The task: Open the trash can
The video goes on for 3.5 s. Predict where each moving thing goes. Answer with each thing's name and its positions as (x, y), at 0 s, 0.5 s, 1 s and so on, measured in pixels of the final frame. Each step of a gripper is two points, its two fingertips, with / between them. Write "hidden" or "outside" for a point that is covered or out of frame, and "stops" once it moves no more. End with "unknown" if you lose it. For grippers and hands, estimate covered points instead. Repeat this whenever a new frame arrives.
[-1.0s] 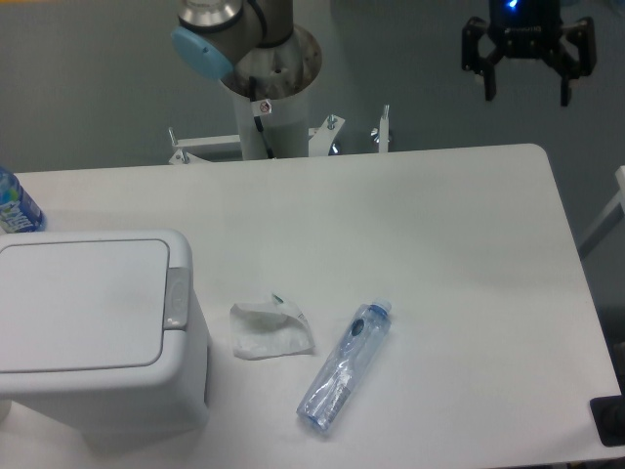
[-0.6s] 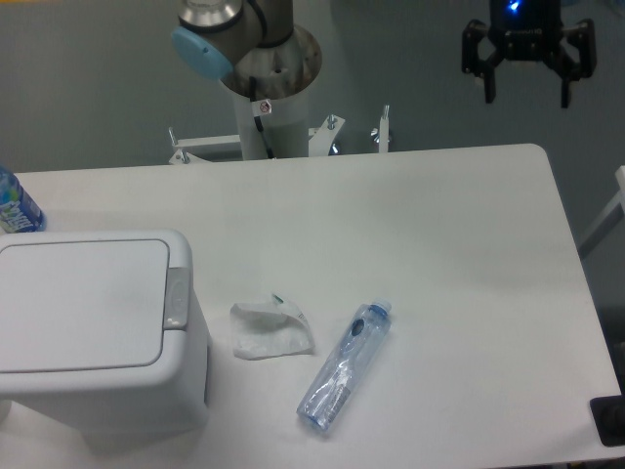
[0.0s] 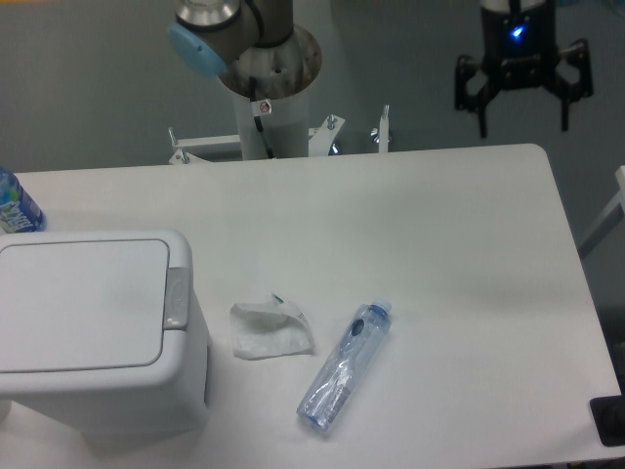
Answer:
white trash can lid: (81, 305) (81, 305) (81, 305) (81, 305) (81, 305) (74, 303) (40, 297) (6, 291)
gripper: (573, 122)/(496, 131) (465, 193)/(391, 204) (354, 278)/(279, 286) (296, 299)/(218, 303) (275, 301)/(197, 303) (268, 303)/(191, 304) stops

